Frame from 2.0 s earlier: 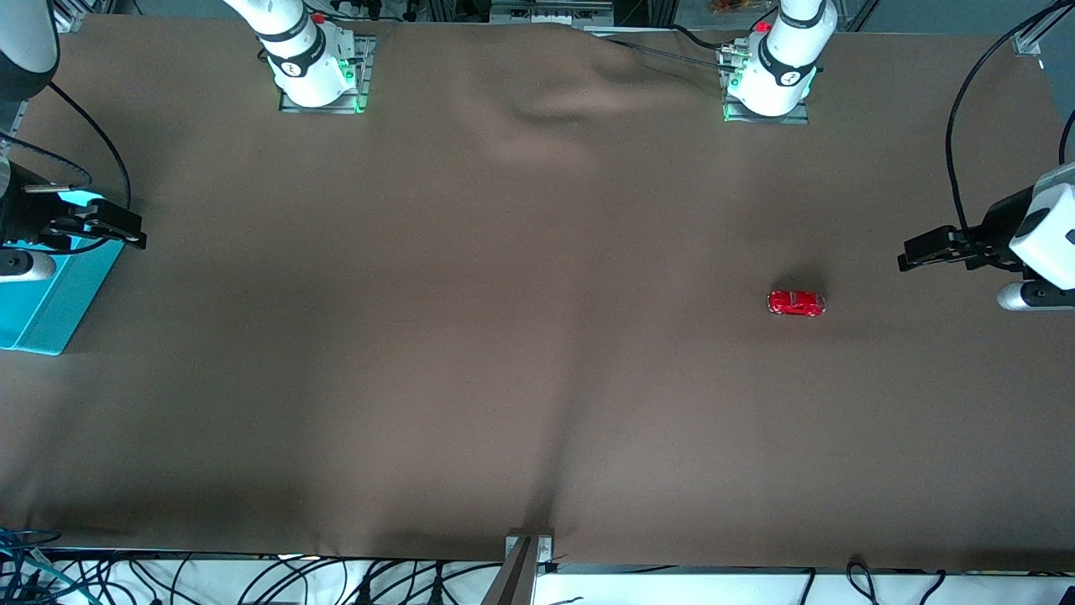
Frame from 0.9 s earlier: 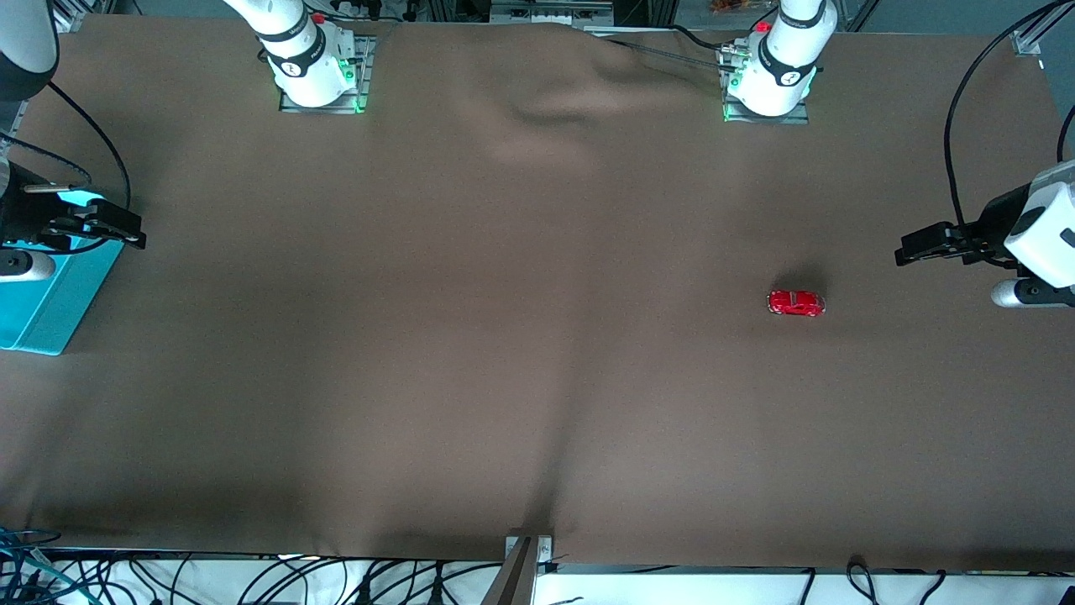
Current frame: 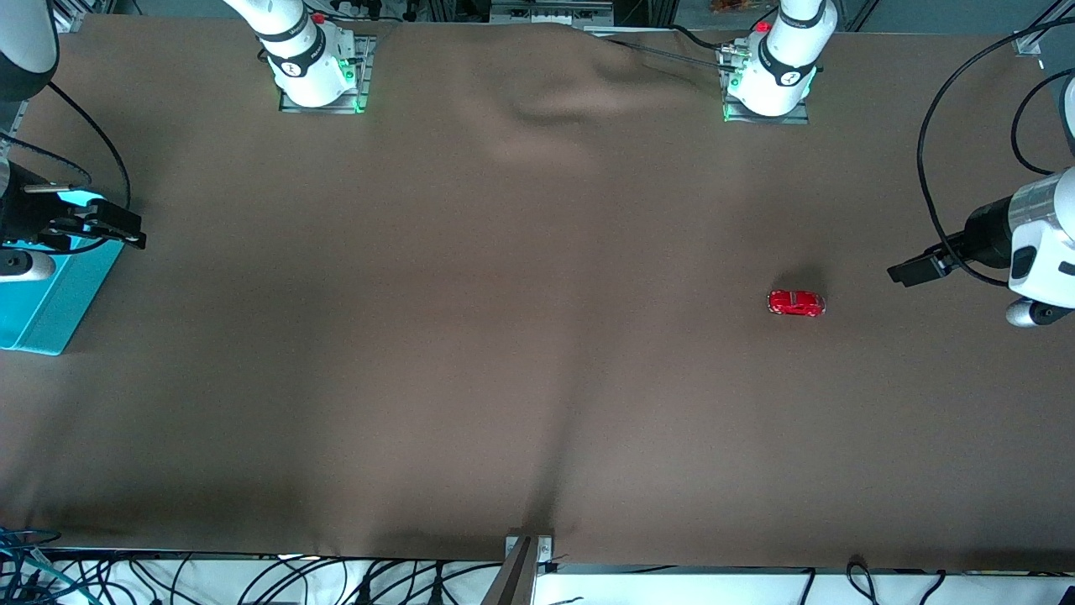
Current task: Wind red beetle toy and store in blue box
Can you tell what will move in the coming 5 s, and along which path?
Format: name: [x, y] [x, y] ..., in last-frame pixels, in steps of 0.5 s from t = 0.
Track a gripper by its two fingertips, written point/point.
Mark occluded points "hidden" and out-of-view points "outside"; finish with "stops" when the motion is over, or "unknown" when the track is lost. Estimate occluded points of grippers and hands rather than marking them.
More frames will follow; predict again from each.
right gripper: [894, 282]/[889, 271] [889, 316]/[880, 297] [866, 326]/[880, 278] [848, 340]/[859, 287] [834, 339]/[838, 288] [821, 332]/[824, 282] [811, 329]/[813, 279] [802, 326]/[803, 278] [800, 322]/[801, 281] [800, 318]/[800, 289] [794, 321]/[793, 293]

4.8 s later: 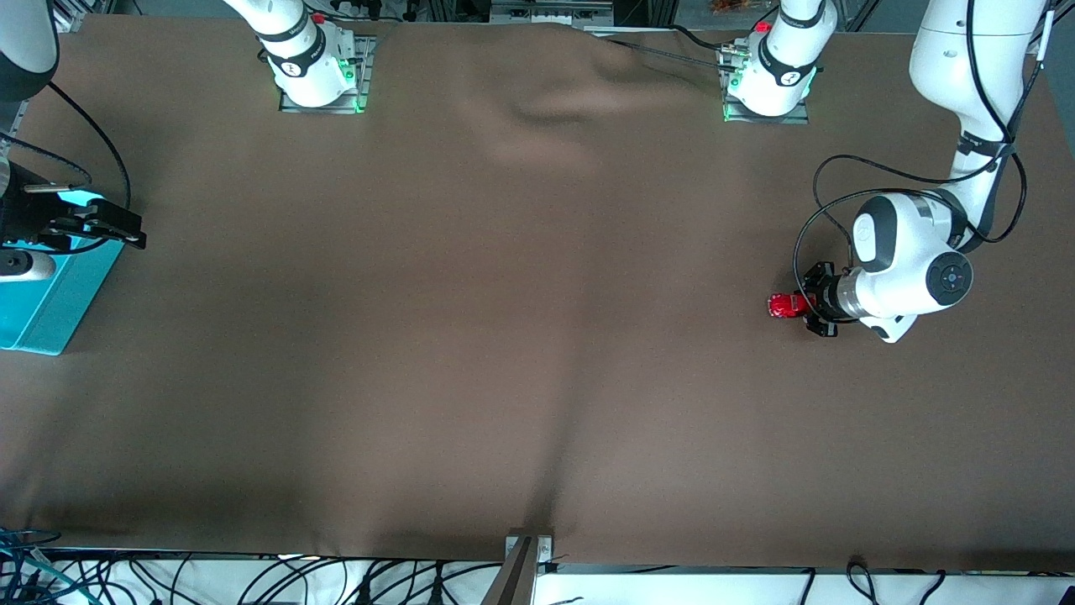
red beetle toy car: [796, 306] [779, 311] [752, 313] [752, 313] [770, 313] [787, 313] [800, 313] [806, 314] [759, 313] [684, 310] [476, 297]
right gripper: [800, 319]/[800, 291] [784, 324]/[783, 296] [758, 326]/[756, 297] [756, 326]/[756, 297] [774, 327]/[772, 298] [792, 327]/[790, 299] [805, 328]/[801, 299] [811, 328]/[810, 301] [814, 336]/[813, 302] [816, 343]/[816, 302] [819, 354]/[828, 309]

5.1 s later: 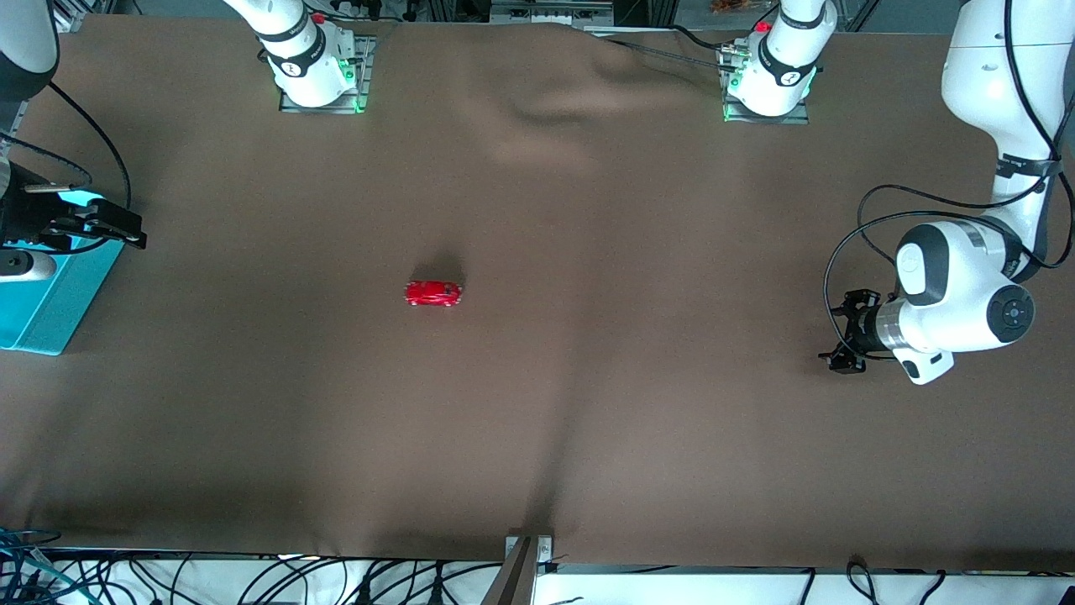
red beetle toy car: [433, 294] [275, 290] [174, 288] [136, 287] stops
left gripper: [146, 245]/[141, 227] [146, 245]/[141, 227] [146, 245]/[141, 227] [146, 245]/[141, 227] [146, 245]/[141, 227] [152, 245]/[146, 227] [154, 244]/[149, 226] [152, 244]/[147, 225] [143, 250]/[138, 234] [150, 267]/[144, 255] [153, 294]/[148, 286]
right gripper: [820, 356]/[831, 311] [844, 360]/[871, 321] [883, 359]/[884, 341] [917, 346]/[911, 334] [948, 325]/[941, 314] [963, 289]/[967, 269] [939, 277]/[944, 252] [911, 250]/[916, 222] [902, 218]/[905, 188] [907, 208]/[910, 178] [904, 200]/[907, 170]

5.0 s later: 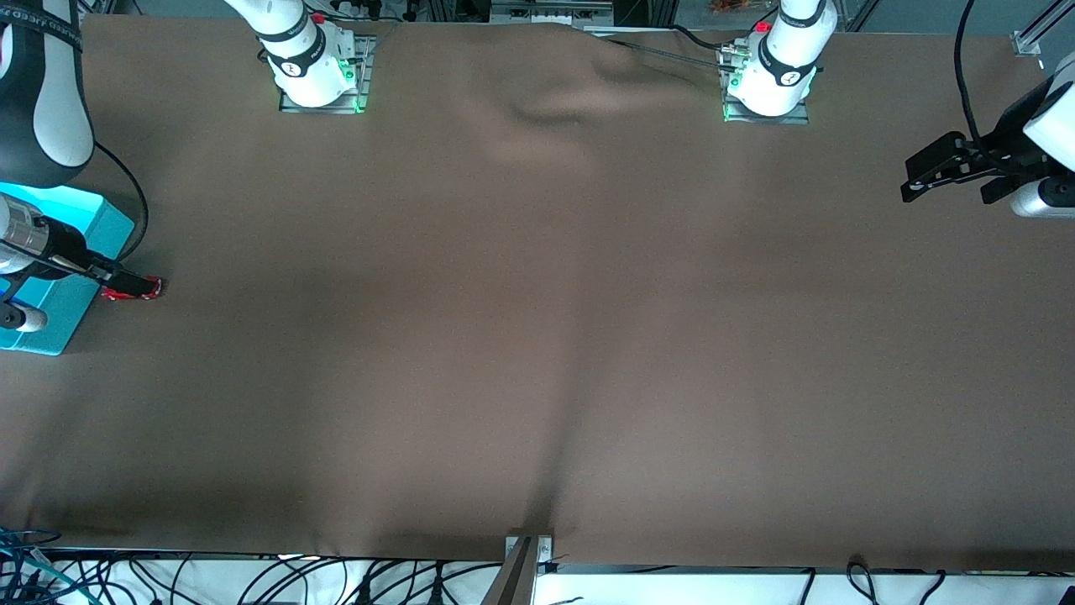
left gripper: [153, 294]/[148, 286] [158, 306]/[166, 294] [144, 319]/[160, 306] [133, 323]/[148, 309] [121, 314]/[135, 295] [117, 310]/[130, 285] [123, 311]/[133, 283] [127, 304]/[134, 278] [123, 301]/[129, 274] [128, 304]/[136, 277] [141, 297]/[153, 276]

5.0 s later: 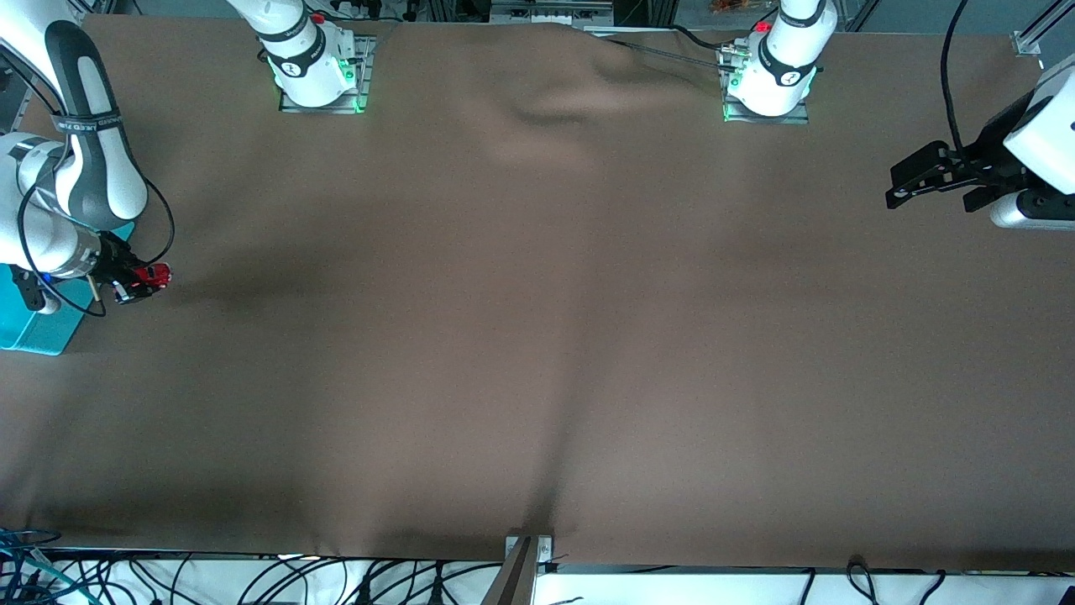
red beetle toy car: [143, 279] [106, 273] [42, 258] [6, 236] [3, 242] [3, 235] [13, 230] [25, 232] [40, 235] stops
left gripper: [141, 297]/[153, 276] [113, 283]/[122, 269] [49, 263]/[55, 250] [10, 243]/[15, 228] [10, 249]/[15, 232] [7, 245]/[12, 223] [22, 244]/[17, 220] [35, 240]/[24, 222] [49, 239]/[35, 227] [52, 240]/[39, 227] [50, 247]/[44, 235]

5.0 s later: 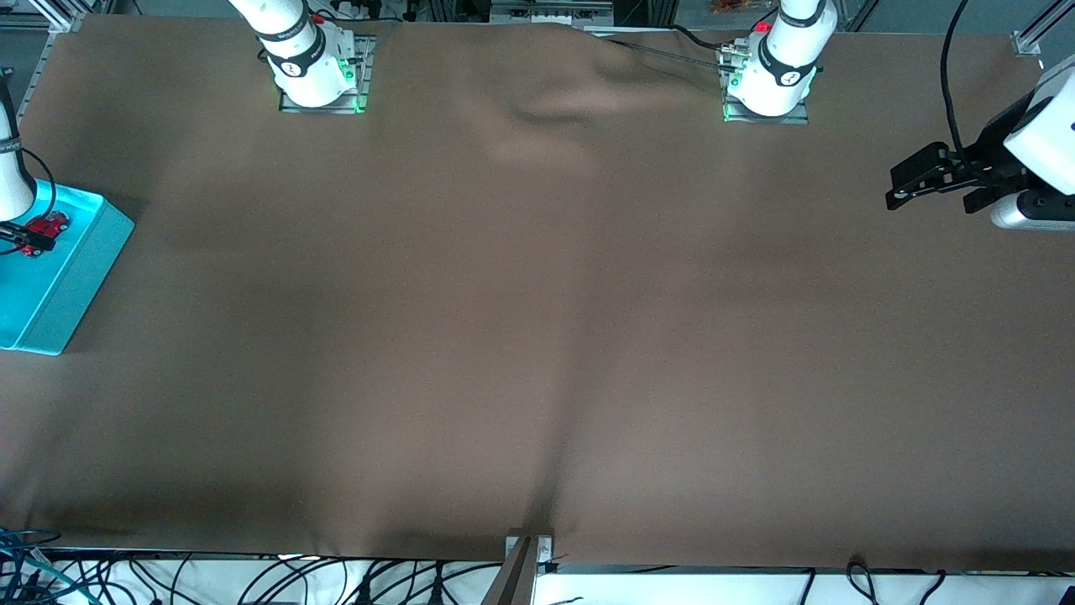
left gripper: [50, 247]/[44, 235] [39, 249]/[35, 239] [34, 255]/[30, 245] [31, 243]/[26, 233] [28, 226]/[22, 215] [13, 208]/[10, 198] [27, 192]/[20, 178] [42, 173]/[33, 156] [74, 151]/[65, 128] [121, 152]/[117, 129] [143, 165]/[139, 141]

